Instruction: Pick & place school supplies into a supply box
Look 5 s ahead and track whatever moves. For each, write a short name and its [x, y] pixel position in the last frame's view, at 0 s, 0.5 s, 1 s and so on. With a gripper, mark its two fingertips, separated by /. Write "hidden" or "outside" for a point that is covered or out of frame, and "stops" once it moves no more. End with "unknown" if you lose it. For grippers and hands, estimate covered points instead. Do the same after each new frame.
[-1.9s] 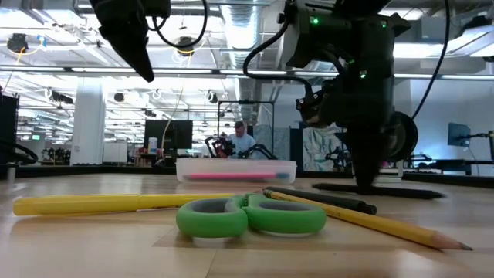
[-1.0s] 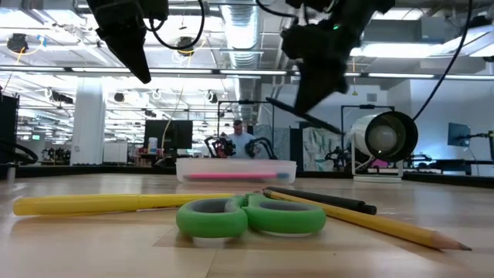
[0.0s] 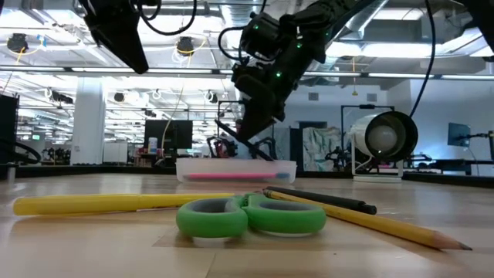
black pen: [244, 141] [230, 178] stops
robot's left gripper: [144, 73]/[146, 71] [146, 69]/[150, 66] [170, 68]/[172, 61] [192, 122]/[195, 106] [180, 131]/[178, 118] [168, 193]/[162, 188] [138, 219]/[132, 222] [125, 221]/[124, 223] [130, 221]/[130, 223] [131, 221]/[132, 222] [137, 220]/[137, 221]
robot's right gripper: [238, 140]/[240, 140] [242, 132]/[246, 134] [268, 70]/[269, 75] [339, 60]/[335, 67] [407, 66]/[399, 74] [413, 68]/[405, 76] stops

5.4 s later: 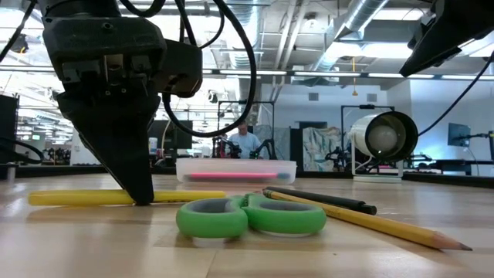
yellow marker: [127, 198] [171, 187] [225, 141] [238, 134] [241, 149] [242, 178] stops
robot's left gripper: [142, 218]/[142, 219] [181, 191]/[182, 192] [232, 138]/[233, 139] [243, 137]/[243, 137] [241, 139]/[241, 140] [232, 140]/[233, 144] [240, 121]/[240, 121] [240, 64]/[238, 59] [191, 61]/[189, 52] [157, 55]/[154, 45] [144, 67]/[140, 59]
robot's right gripper: [411, 65]/[403, 74] [407, 64]/[400, 72] [406, 64]/[400, 72] [405, 63]/[399, 71] [404, 62]/[399, 72] [398, 62]/[395, 72] [368, 63]/[369, 76] [344, 93]/[345, 108] [313, 79]/[314, 94] [275, 84]/[278, 100] [251, 153]/[259, 164]

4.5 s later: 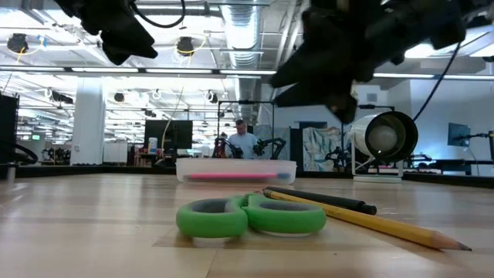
black click pen: [321, 199] [321, 199] [321, 199] [321, 199] [321, 199] [321, 199] [333, 200] [340, 200] [345, 200] [348, 200] [352, 200]
robot's left gripper: [157, 55]/[154, 45] [144, 67]/[140, 59] [144, 70]/[140, 62] [146, 70]/[142, 63] stops
robot's right gripper: [275, 84]/[278, 100] [251, 153]/[259, 164] [296, 166]/[305, 175] [307, 176]/[318, 183] [302, 173]/[312, 179] [299, 170]/[309, 175] [295, 186]/[306, 192] [310, 187]/[321, 191] [318, 177]/[329, 180] [334, 186]/[344, 187] [350, 212]/[358, 211]

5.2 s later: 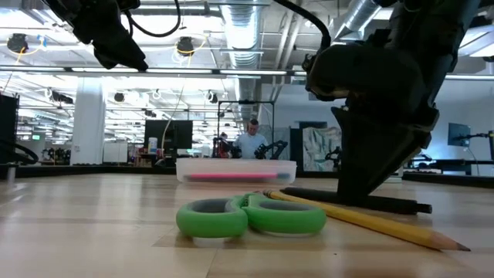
black click pen: [355, 200] [357, 198] [357, 198] [357, 198] [357, 198] [357, 198] [335, 180] [296, 146] [269, 134] [250, 130] [238, 178]
robot's left gripper: [147, 68]/[144, 60] [147, 68]/[144, 60] [148, 68]/[145, 61] [148, 68]/[145, 61] [149, 68]/[146, 61] [149, 69]/[147, 62] [150, 69]/[148, 63] [151, 69]/[149, 63] [153, 67]/[152, 60] [158, 66]/[160, 59] [169, 79]/[171, 72]
robot's right gripper: [356, 214]/[363, 213] [362, 218]/[365, 217] [374, 224]/[376, 224] [371, 222]/[371, 222] [362, 219]/[363, 219] [360, 219]/[361, 218] [339, 191]/[340, 191] [299, 147]/[300, 147] [260, 130]/[261, 130] [249, 131]/[250, 131] [248, 130]/[253, 132]

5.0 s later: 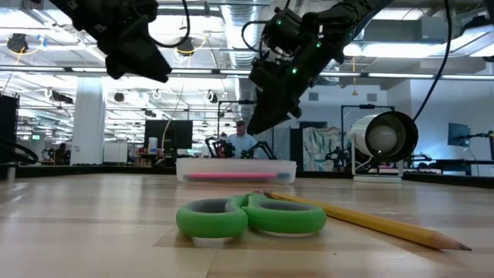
green-handled scissors: [250, 213] [250, 213] [250, 213] [225, 212] [193, 210] [161, 208] [126, 203] [92, 199] [111, 197] [119, 197] [122, 197]
robot's left gripper: [169, 79]/[171, 72] [198, 78]/[201, 65] [247, 92]/[254, 77] [266, 162]/[274, 152] [190, 228]/[194, 224] [104, 250]/[103, 253] [110, 208]/[104, 211] [46, 200]/[35, 204] [79, 174]/[73, 175] [115, 149]/[103, 151] [131, 171]/[114, 176]
robot's right gripper: [248, 130]/[253, 132] [284, 107]/[284, 109] [344, 115]/[340, 117] [376, 116]/[371, 118] [388, 117]/[383, 119] [388, 117]/[382, 119] [386, 115]/[381, 118] [388, 112]/[383, 115] [383, 108]/[378, 111] [381, 106]/[376, 110] [373, 99]/[369, 104]

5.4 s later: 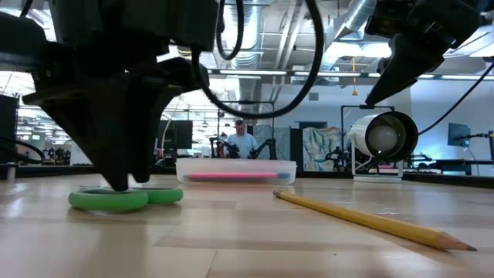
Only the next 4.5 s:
green-handled scissors: [123, 197] [114, 197] [105, 197] [98, 197] [98, 197] [104, 196] [120, 195] [136, 193] [148, 191] [149, 191]
robot's left gripper: [139, 181]/[121, 188] [152, 184]/[117, 194] [128, 220]/[101, 228] [140, 219]/[126, 225] [142, 219]/[128, 225] [142, 218]/[128, 223] [158, 200]/[146, 205] [177, 190]/[168, 195] [179, 189]/[179, 189] [188, 186]/[181, 190]

